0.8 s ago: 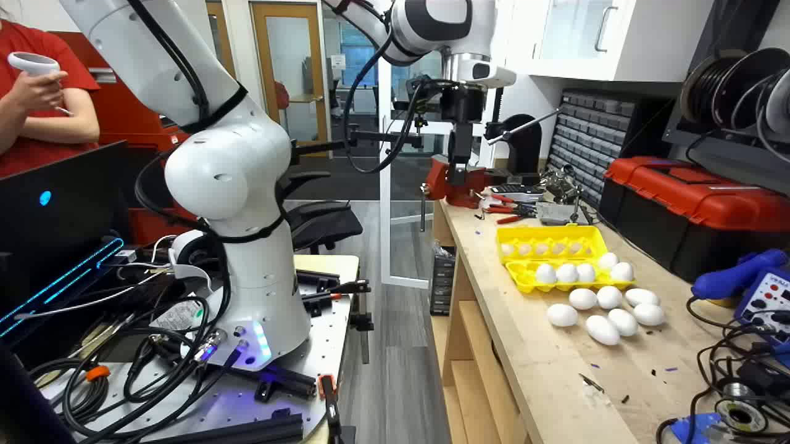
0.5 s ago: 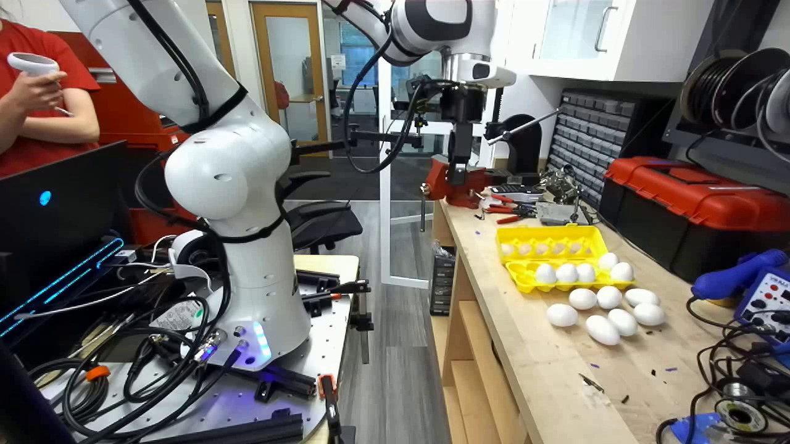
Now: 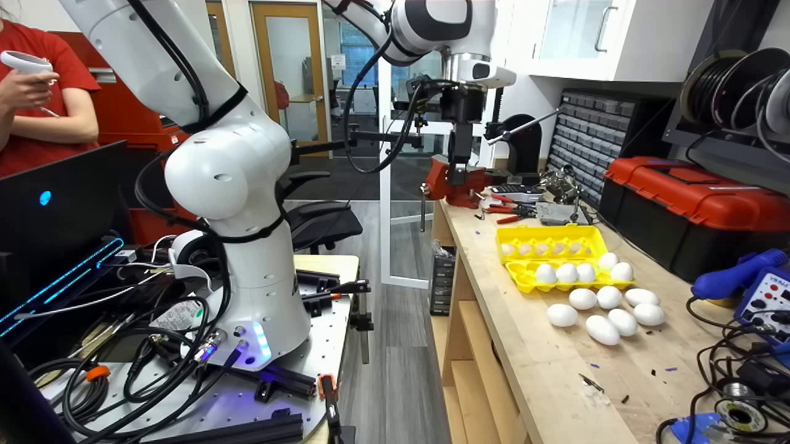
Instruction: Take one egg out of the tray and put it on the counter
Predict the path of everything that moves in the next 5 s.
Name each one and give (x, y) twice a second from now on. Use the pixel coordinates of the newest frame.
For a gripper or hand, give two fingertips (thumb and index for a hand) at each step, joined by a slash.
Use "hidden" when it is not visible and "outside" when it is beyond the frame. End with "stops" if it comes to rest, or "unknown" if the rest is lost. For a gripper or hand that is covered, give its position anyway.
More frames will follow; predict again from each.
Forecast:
human hand with controller: (30, 64)/(58, 75) (32, 67)/(60, 79) (35, 69)/(63, 83) (66, 83)/(93, 91) (86, 104)/(112, 112) (64, 85)/(94, 98) (52, 75)/(84, 90) (69, 90)/(98, 100) (74, 106)/(104, 112) (74, 112)/(104, 117) (71, 118)/(101, 125)
gripper: (460, 185)/(455, 181) (460, 185)/(455, 181) (459, 185)/(454, 182) (473, 189)/(465, 183) (495, 209)/(485, 200) (506, 223)/(495, 212) (505, 223)/(494, 213) (515, 233)/(505, 223) (530, 246)/(520, 232) (549, 261)/(539, 244) (556, 271)/(545, 254)

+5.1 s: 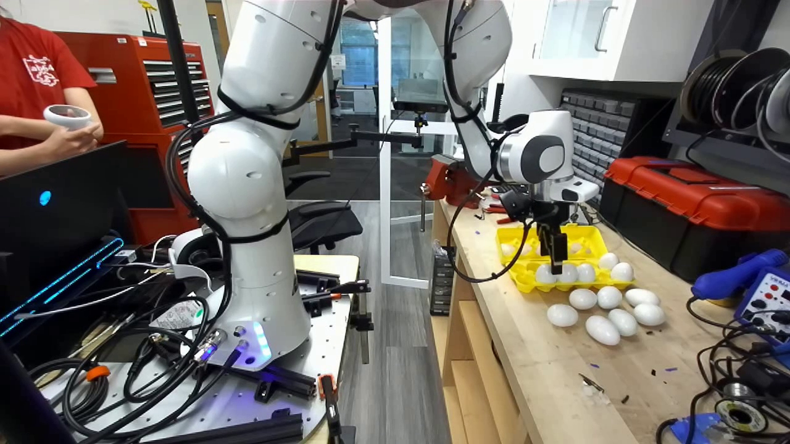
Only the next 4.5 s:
white egg: (546, 275) (546, 275) (546, 274) (547, 273) (556, 268) (558, 272) (548, 286) (538, 294) (531, 294) (506, 287)
human hand with controller: (70, 118)/(100, 126) (63, 110)/(92, 119) (55, 102)/(85, 111) (48, 94)/(77, 105) (40, 95)/(69, 108) (39, 104)/(67, 118) (48, 120)/(75, 134) (48, 120)/(75, 133) (34, 103)/(62, 115) (30, 97)/(58, 109)
gripper: (557, 272)/(545, 255) (556, 281)/(546, 264) (551, 282)/(546, 272) (552, 277)/(547, 268) (561, 264)/(555, 255) (566, 276)/(560, 267) (555, 287)/(548, 280) (544, 300)/(537, 292) (558, 298)/(548, 284) (568, 290)/(559, 276)

